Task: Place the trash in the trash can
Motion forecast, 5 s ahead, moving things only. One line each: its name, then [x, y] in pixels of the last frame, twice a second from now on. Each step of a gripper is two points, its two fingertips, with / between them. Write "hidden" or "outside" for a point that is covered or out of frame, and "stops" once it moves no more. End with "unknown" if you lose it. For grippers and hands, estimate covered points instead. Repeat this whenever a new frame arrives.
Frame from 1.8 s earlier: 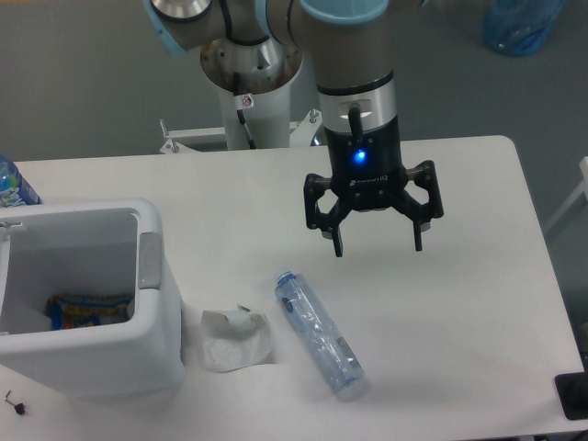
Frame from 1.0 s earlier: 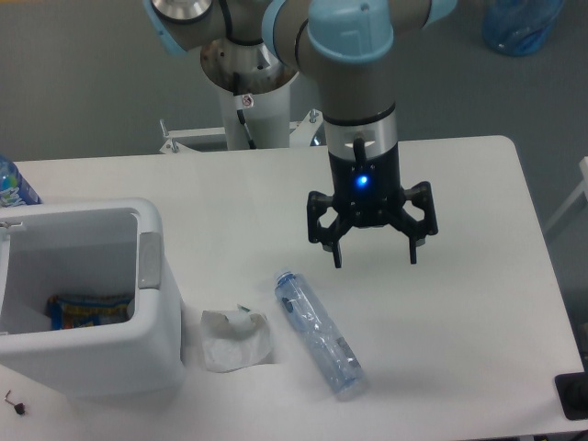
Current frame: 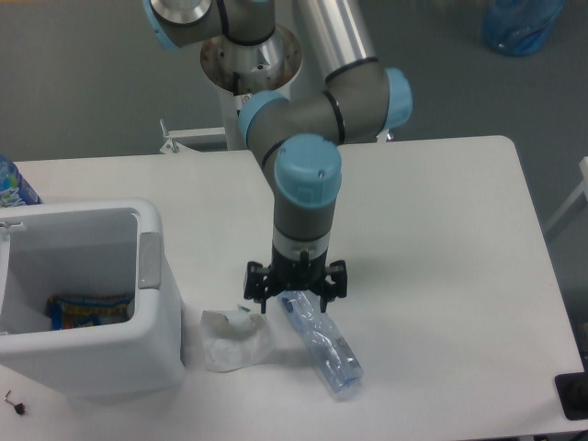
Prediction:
crumpled white plastic wrapper: [236, 340] [236, 340] [235, 342] [234, 344] [236, 351] [256, 372] [277, 393] [240, 356] [161, 298] [87, 270] [82, 284]
gripper: [322, 308]/[267, 308] [303, 334]/[251, 337] [294, 335]/[243, 338] [278, 338]/[260, 339] [273, 341]/[273, 341] [295, 372]/[295, 372] [331, 387]/[331, 387] [308, 336]/[308, 336] [235, 268]/[235, 268] [150, 266]/[146, 266] [130, 274]/[89, 264]

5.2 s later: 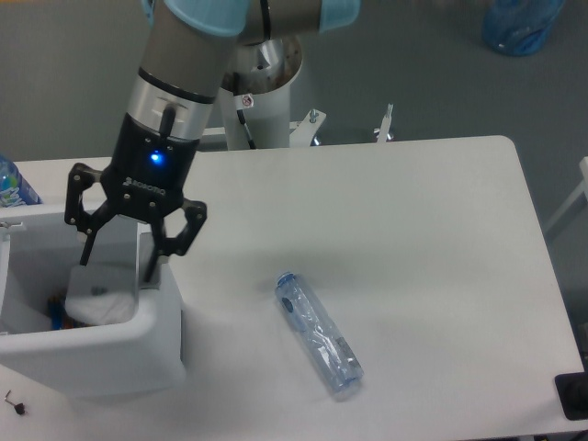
gripper: [153, 274]/[74, 252] [258, 269]/[184, 260] [379, 279]/[315, 290] [387, 317]/[331, 330] [384, 336]/[333, 350] [371, 356]/[321, 370] [379, 356]/[330, 371] [369, 358]/[321, 372] [364, 360]/[318, 375] [358, 362]/[323, 374] [356, 362]/[325, 372]

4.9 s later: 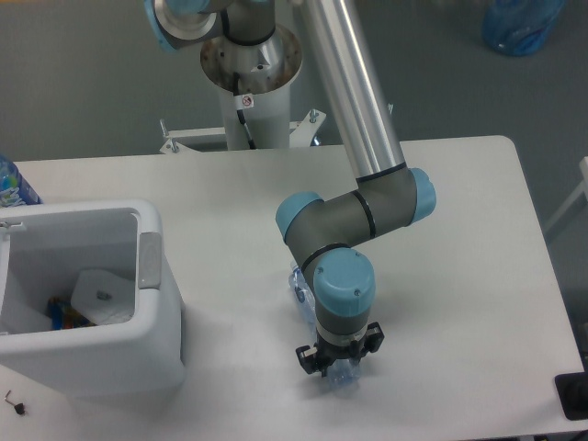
clear plastic bottle: [323, 327] [325, 326] [331, 331] [329, 327] [300, 304] [242, 282] [167, 289] [112, 301] [77, 314] [75, 318] [105, 316]
gripper: [356, 362]/[325, 372] [357, 363]/[327, 373] [364, 367]/[332, 377] [371, 376]/[328, 384] [344, 337]/[292, 339] [279, 320]/[223, 318] [199, 327]/[139, 321] [130, 338]/[69, 329] [84, 353]/[23, 343] [99, 356]/[11, 340] [121, 337]/[29, 316]

